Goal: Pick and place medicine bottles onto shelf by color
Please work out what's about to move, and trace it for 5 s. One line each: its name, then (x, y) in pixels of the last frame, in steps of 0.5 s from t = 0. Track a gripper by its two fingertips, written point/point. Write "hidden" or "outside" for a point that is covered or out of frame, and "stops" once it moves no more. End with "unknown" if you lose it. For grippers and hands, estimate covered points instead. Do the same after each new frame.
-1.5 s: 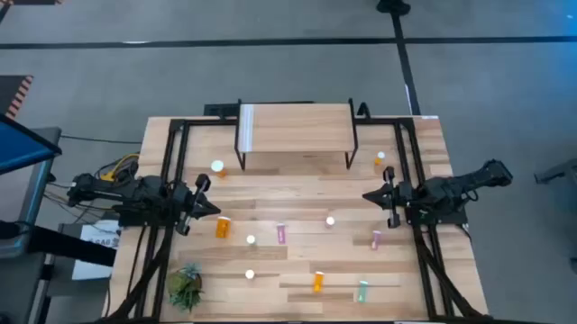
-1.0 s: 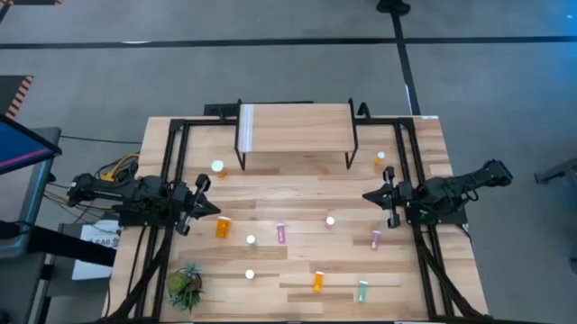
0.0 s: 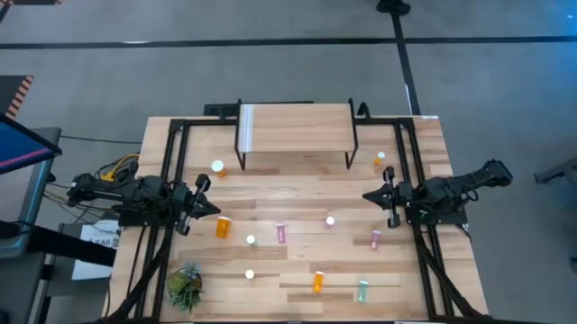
robot's left gripper: (221, 212)/(221, 212) (221, 212)/(221, 212) (221, 212)/(221, 212) (221, 212)/(221, 212) (221, 212)/(221, 212) (221, 212)/(221, 212) (221, 212)/(221, 212) (221, 212)/(221, 212) (221, 212)/(221, 212) (222, 204)/(222, 204) (220, 186)/(220, 186)

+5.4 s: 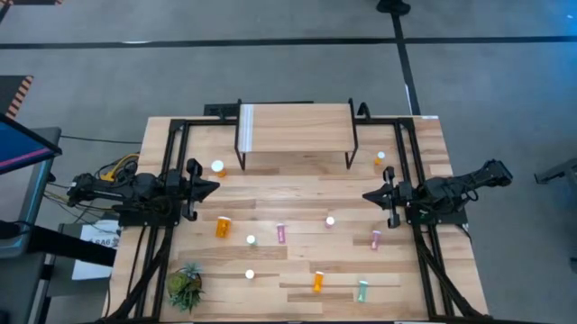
robot's left gripper: (220, 186)/(220, 186) (222, 187)/(222, 187) (219, 178)/(219, 178) (219, 166)/(219, 166) (215, 155)/(215, 155) (215, 159)/(215, 159) (220, 159)/(222, 164) (218, 160)/(221, 166) (215, 159)/(218, 163) (215, 162)/(219, 173) (217, 157)/(221, 168)

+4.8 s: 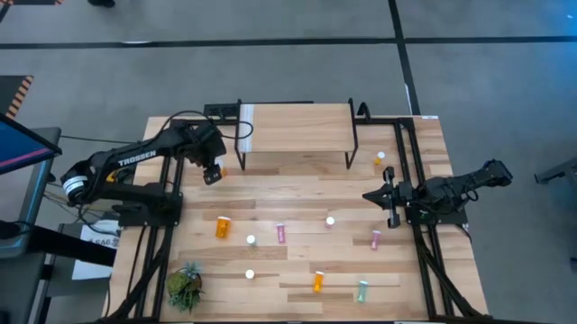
large orange pill bottle: (219, 169) (219, 169) (219, 169) (219, 169) (219, 169) (218, 168) (217, 167) (214, 154) (220, 133) (232, 115) (243, 112)
robot's left gripper: (216, 159)/(220, 170) (217, 157)/(221, 168) (217, 160)/(222, 171) (216, 160)/(221, 170) (215, 158)/(220, 168) (215, 159)/(220, 167) (214, 157)/(219, 165) (212, 143)/(217, 151) (213, 125)/(219, 133) (226, 105)/(232, 114) (248, 98)/(253, 106)

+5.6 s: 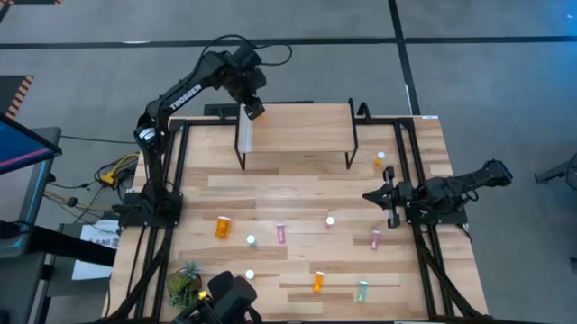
robot's left gripper: (253, 101)/(258, 108) (253, 102)/(259, 111) (248, 102)/(255, 113) (243, 98)/(250, 110) (245, 115)/(249, 131) (253, 153)/(256, 168) (256, 161)/(259, 174) (260, 169)/(262, 183) (265, 182)/(264, 197) stops
robot's right gripper: (363, 197)/(363, 195) (363, 197)/(363, 195) (363, 197)/(363, 195) (363, 197)/(363, 195) (363, 197)/(363, 195) (363, 197)/(363, 195) (363, 197)/(363, 195) (363, 197)/(363, 195) (363, 197)/(363, 195) (375, 184)/(375, 182) (374, 173)/(374, 171)

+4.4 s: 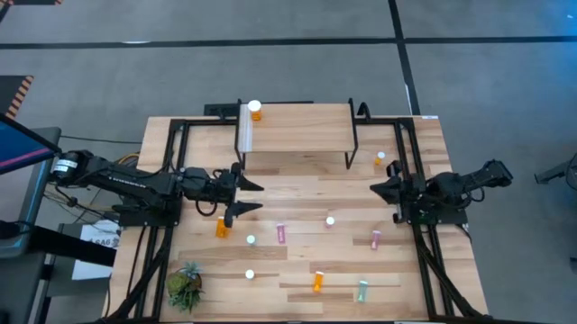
pink pill bottle: (330, 222) (330, 222) (330, 222) (330, 222) (330, 222) (330, 222) (296, 259) stops
robot's left gripper: (265, 190)/(263, 204) (264, 189)/(263, 203) (264, 187)/(264, 201) (261, 187)/(262, 201) (258, 184)/(260, 198) (258, 184)/(260, 197) (258, 184)/(260, 198) (259, 189)/(260, 204) (268, 200)/(268, 215) (270, 196)/(271, 211) (270, 196)/(271, 211)
robot's right gripper: (371, 188)/(371, 185) (377, 175)/(377, 173) (358, 180)/(359, 178) (338, 199)/(339, 192) (327, 220)/(328, 206) (330, 230)/(330, 217) (329, 230)/(330, 217) (327, 231)/(327, 220) (317, 243)/(315, 231) (305, 256)/(301, 245) (301, 261)/(296, 251)

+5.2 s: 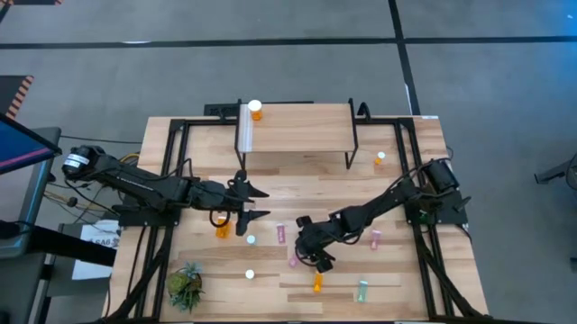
pink pill bottle: (296, 258) (297, 258) (297, 257) (298, 257) (298, 257) (298, 257) (302, 242) (306, 225) (305, 210) (301, 203) (301, 203)
robot's left gripper: (270, 196)/(271, 211) (270, 196)/(271, 211) (269, 195)/(271, 210) (269, 194)/(271, 209) (269, 194)/(271, 209) (269, 194)/(271, 209) (269, 195)/(270, 210) (272, 198)/(273, 213) (290, 202)/(290, 217) (299, 198)/(301, 213) (298, 199)/(300, 210)
robot's right gripper: (300, 260)/(295, 248) (303, 259)/(298, 245) (305, 260)/(300, 247) (305, 260)/(300, 247) (304, 259)/(300, 248) (304, 257)/(302, 250) (308, 244)/(306, 237) (312, 224)/(311, 216) (312, 208)/(312, 201) (309, 204)/(309, 196) (309, 204)/(309, 196)

